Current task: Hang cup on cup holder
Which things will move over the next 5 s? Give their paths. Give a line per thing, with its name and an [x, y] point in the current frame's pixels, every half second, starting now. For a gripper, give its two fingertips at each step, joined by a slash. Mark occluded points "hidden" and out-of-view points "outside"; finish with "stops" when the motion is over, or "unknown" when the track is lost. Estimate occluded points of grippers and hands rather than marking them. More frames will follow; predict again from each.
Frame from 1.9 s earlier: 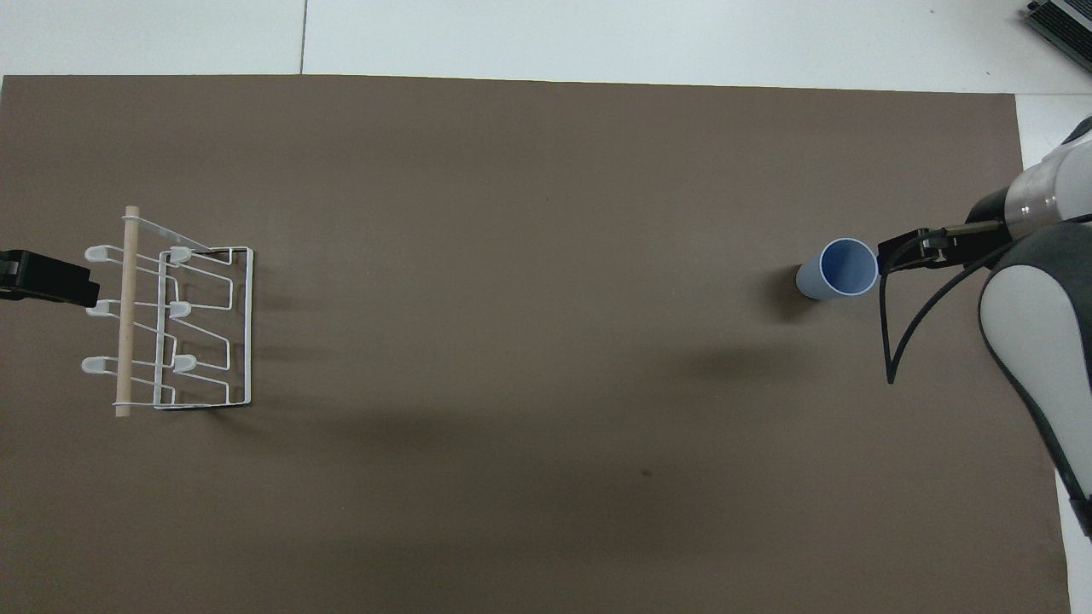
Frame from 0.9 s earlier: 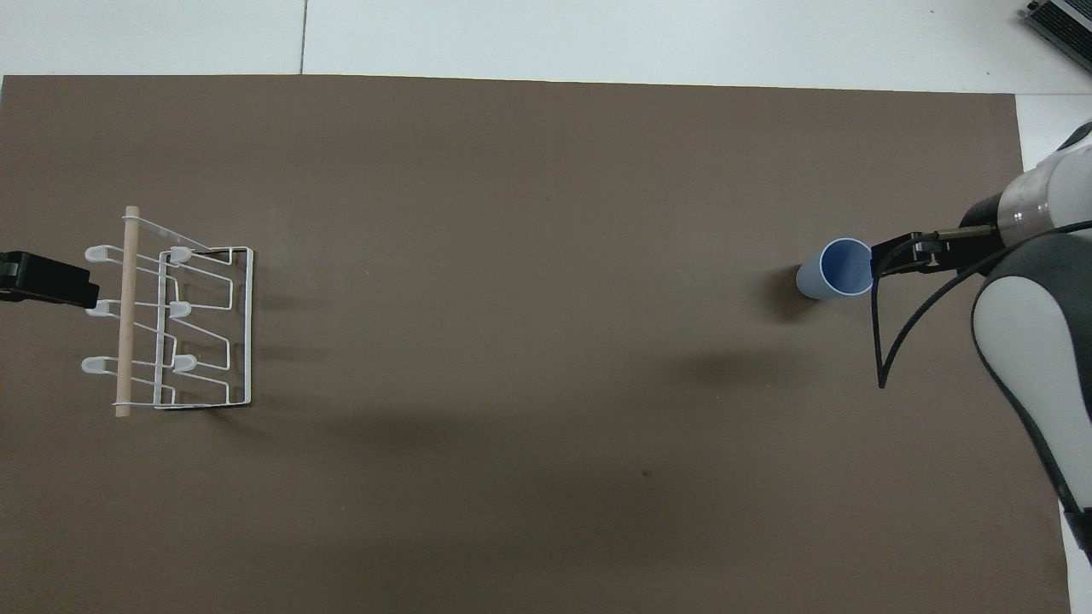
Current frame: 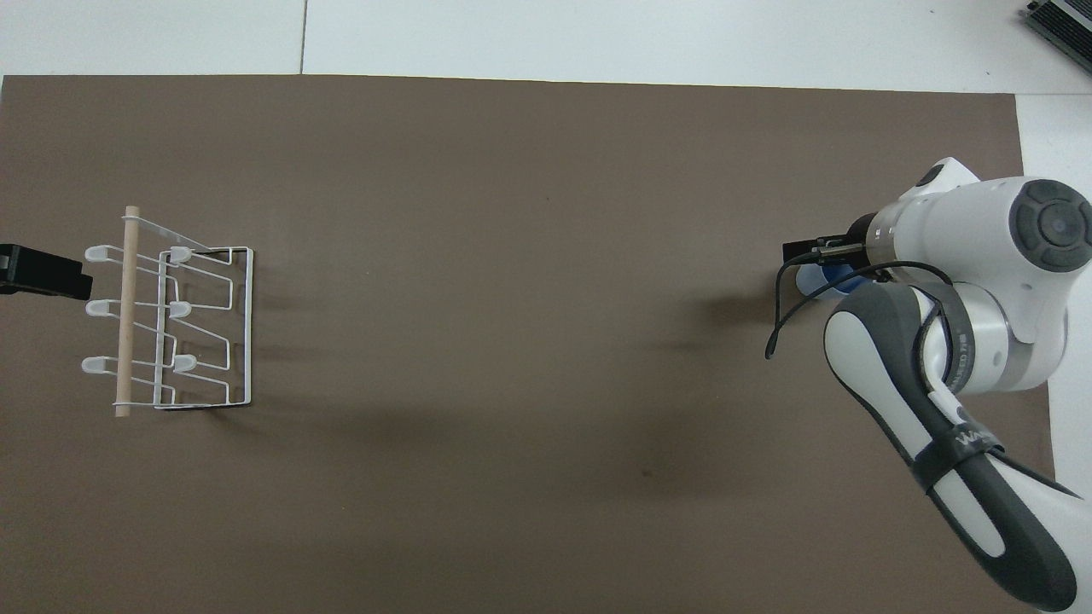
blue cup: [838, 269] [838, 269] [837, 268] [831, 257] [846, 255] [907, 261] [893, 270] [788, 280] [679, 301] [555, 311] [466, 324]
robot's left gripper: [78, 286]/outside [78, 286]/outside [81, 287]/outside [84, 287]/outside [88, 287]/outside [96, 288]/outside [107, 288]/[10, 280] [111, 288]/[14, 280] [126, 292]/[31, 277] [167, 318]/[89, 269] [248, 349]/[193, 278]
robot's right gripper: [852, 248]/[789, 253] [840, 252]/[781, 257] [818, 254]/[796, 256] [814, 253]/[809, 253] [846, 237]/[841, 237] [896, 259]/[890, 260] [879, 267]/[874, 267] [757, 279]/[752, 279] [611, 304]/[606, 305] [508, 299]/[503, 299] [432, 303]/[427, 300]

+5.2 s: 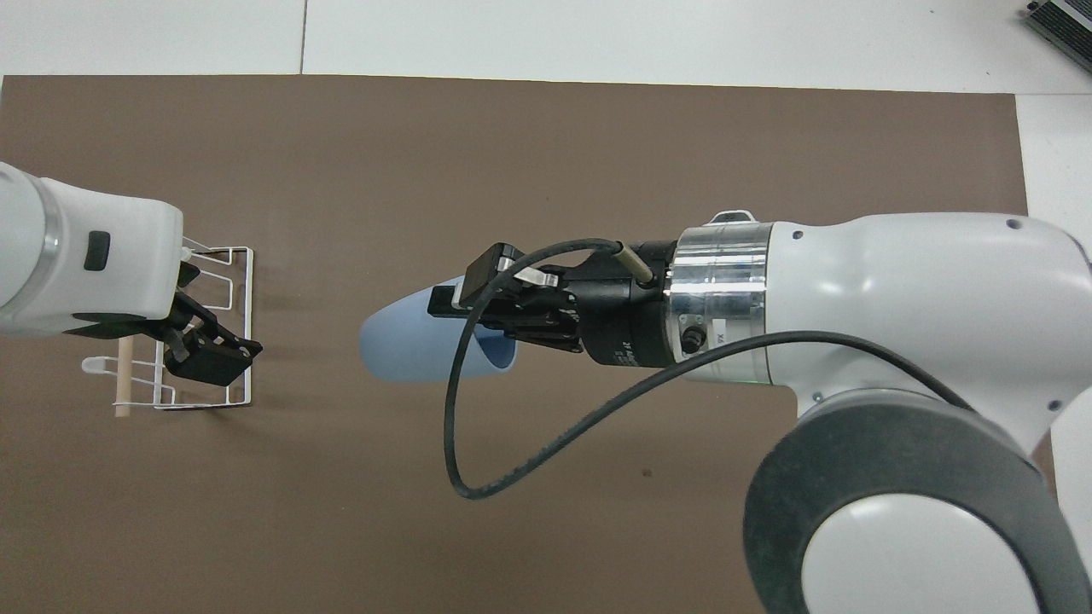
blue cup: [439, 331] [387, 327] [387, 327] [387, 327] [387, 327] [387, 327] [379, 327] [324, 326] [278, 327] hidden [87, 283]
robot's left gripper: [256, 357]/[215, 277] [264, 380]/[246, 283] [304, 376]/[292, 269] [397, 384]/[380, 279] [411, 383]/[393, 281] [411, 372]/[396, 287] [407, 373]/[392, 289] [339, 371]/[326, 290] [210, 354]/[190, 276] [116, 330]/[103, 250] [123, 313]/[127, 241]
robot's right gripper: [403, 297]/[398, 293] [397, 293]/[393, 288] [397, 293]/[393, 288] [400, 292]/[396, 288] [400, 294]/[396, 290] [399, 296]/[394, 291] [424, 314]/[382, 263] [453, 307]/[396, 261] [533, 267]/[462, 272] [622, 248]/[553, 274] [732, 231]/[660, 257]

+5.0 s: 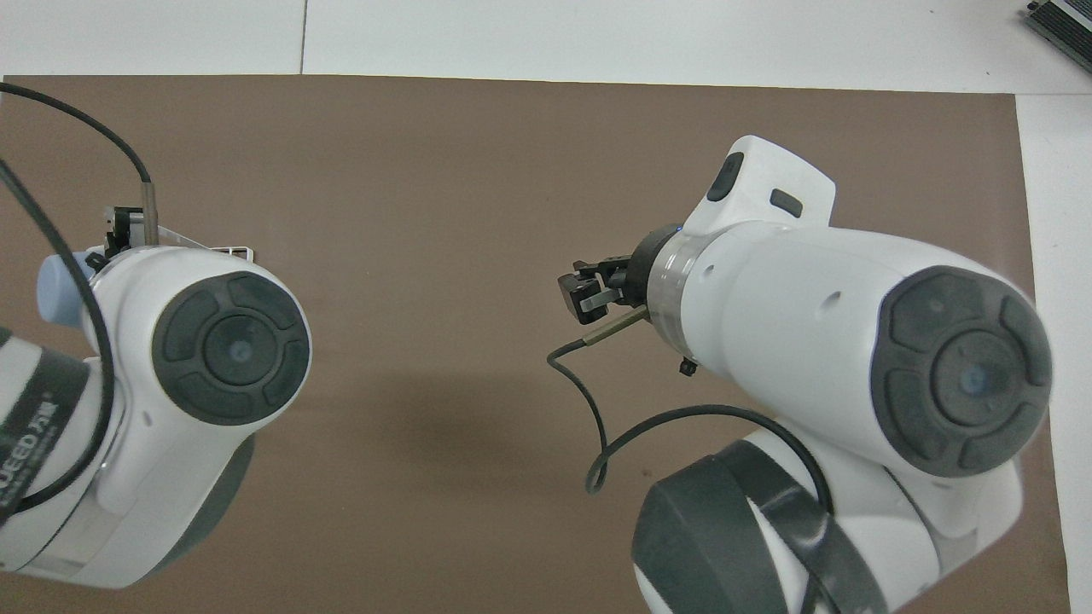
blue cup: [85, 287] [106, 244] [105, 239] [109, 231] hidden hidden hidden [212, 263] stops
robot's left gripper: [120, 316]/[124, 244] [117, 278]/[122, 211] [122, 270]/[128, 208] [126, 260]/[133, 200] [123, 263]/[131, 195] [124, 265]/[133, 191] [136, 280]/[127, 200] [181, 333]/[136, 261] [184, 346]/[112, 295] [113, 337]/[30, 297] [72, 324]/outside
robot's right gripper: [725, 231]/[653, 258] [809, 232]/[735, 252] [824, 238]/[750, 255] [873, 250]/[803, 261] [939, 244]/[873, 259] [985, 250]/[919, 265] [979, 261]/[912, 267] [993, 261]/[908, 268] stops

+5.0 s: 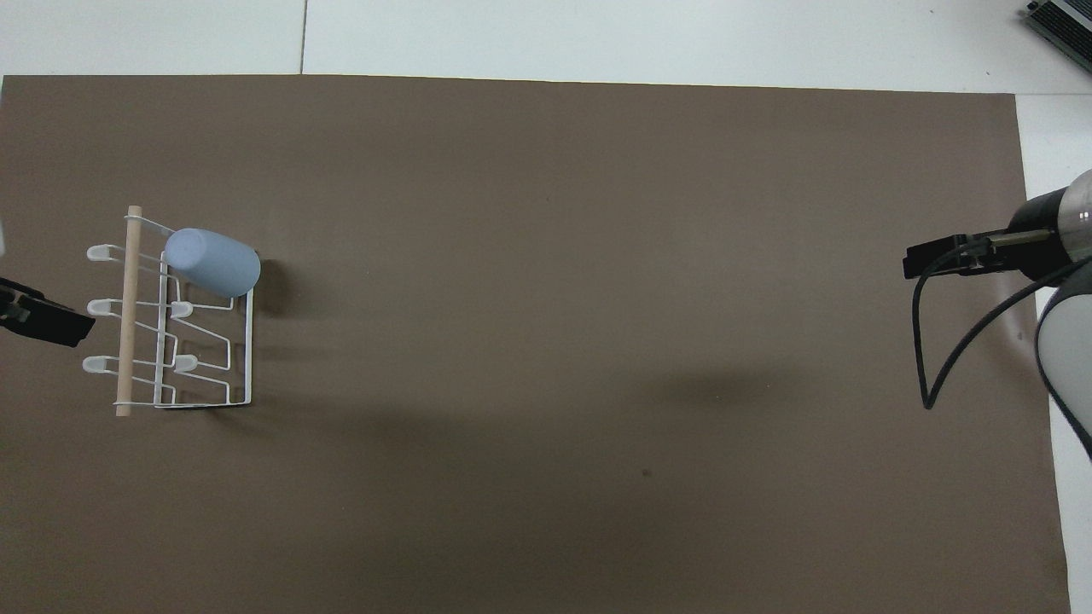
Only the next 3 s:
robot's left gripper: [71, 324]/outside [75, 324]/outside [75, 324]/outside [61, 323]/outside [70, 314]/outside [61, 303]/outside [43, 299]/outside

